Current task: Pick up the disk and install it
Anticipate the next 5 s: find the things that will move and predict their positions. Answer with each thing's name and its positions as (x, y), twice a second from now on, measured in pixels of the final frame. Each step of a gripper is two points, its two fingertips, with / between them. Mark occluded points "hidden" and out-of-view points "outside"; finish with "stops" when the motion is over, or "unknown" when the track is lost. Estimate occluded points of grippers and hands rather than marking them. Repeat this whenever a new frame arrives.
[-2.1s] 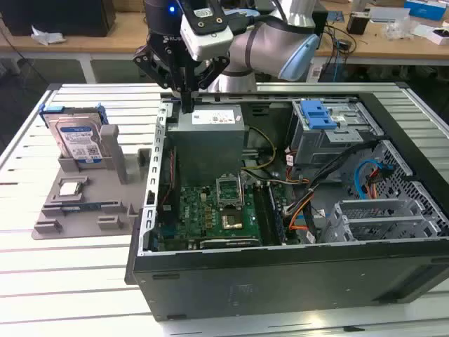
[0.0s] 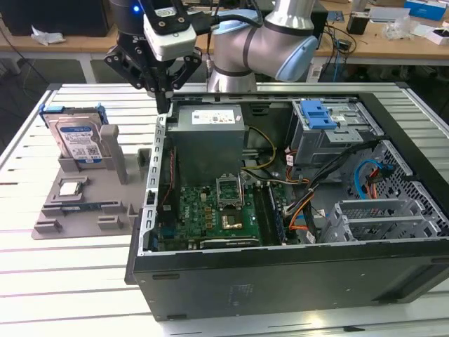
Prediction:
black two-finger gripper: (160, 113)/(166, 112) (151, 113)/(158, 112) (143, 113)/(149, 113) (134, 114)/(141, 113) (126, 114)/(132, 113) (117, 114)/(123, 113) (108, 114)/(114, 113) (99, 114)/(105, 113) (90, 114)/(96, 113) (80, 114)/(87, 113) (71, 114)/(77, 113)

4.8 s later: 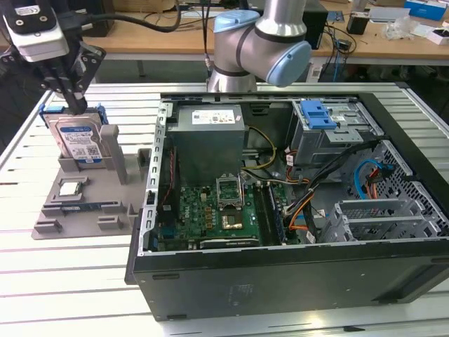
black two-finger gripper: (76, 114)/(82, 113) (64, 114)/(70, 113) (56, 114)/(62, 113) (49, 114)/(55, 113) (40, 114)/(47, 113) (36, 113)/(42, 112) (33, 112)/(39, 110) (30, 110)/(36, 109) (28, 108)/(34, 106) (31, 104)/(37, 103) (34, 102)/(39, 100)

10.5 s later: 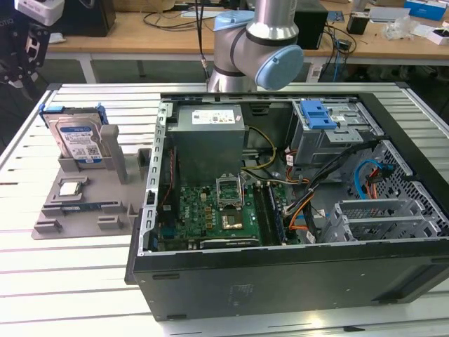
black two-finger gripper: (34, 102)/(38, 99) (34, 102)/(38, 99) (34, 102)/(38, 99) (34, 102)/(38, 98) (34, 102)/(37, 98) (34, 102)/(37, 98) (34, 102)/(37, 98) (32, 105)/(39, 95) (30, 108)/(41, 93) (27, 110)/(43, 90) (29, 110)/(44, 90)

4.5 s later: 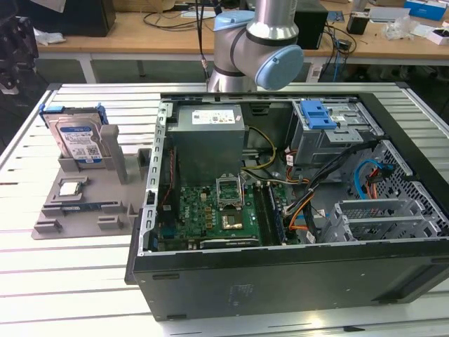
black two-finger gripper: (27, 110)/(43, 90) (29, 110)/(44, 90) (30, 109)/(45, 89) (32, 108)/(46, 89) (33, 107)/(47, 88) (35, 109)/(48, 90) (37, 111)/(50, 92) (41, 113)/(53, 94) (45, 114)/(56, 97) (50, 116)/(61, 102) (54, 121)/(64, 107)

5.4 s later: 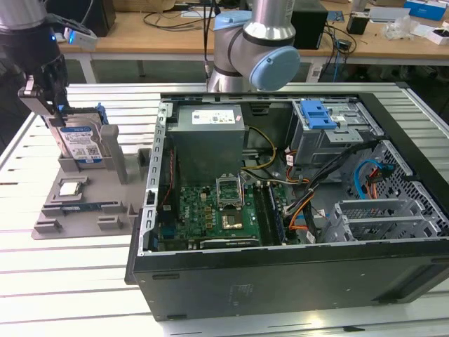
hard disk in blue caddy: (79, 136) (79, 136) (79, 136) (79, 136) (79, 136) (79, 136) (79, 136) (78, 130) (76, 124) (73, 118) (71, 110)
black two-finger gripper: (58, 126)/(67, 112) (61, 131)/(69, 116) (63, 134)/(70, 120) (63, 135)/(71, 121) (64, 134)/(69, 123) (64, 133)/(69, 124) (64, 133)/(69, 124) (61, 127)/(66, 118) (58, 120)/(62, 111) (54, 112)/(59, 103) (50, 103)/(55, 93)

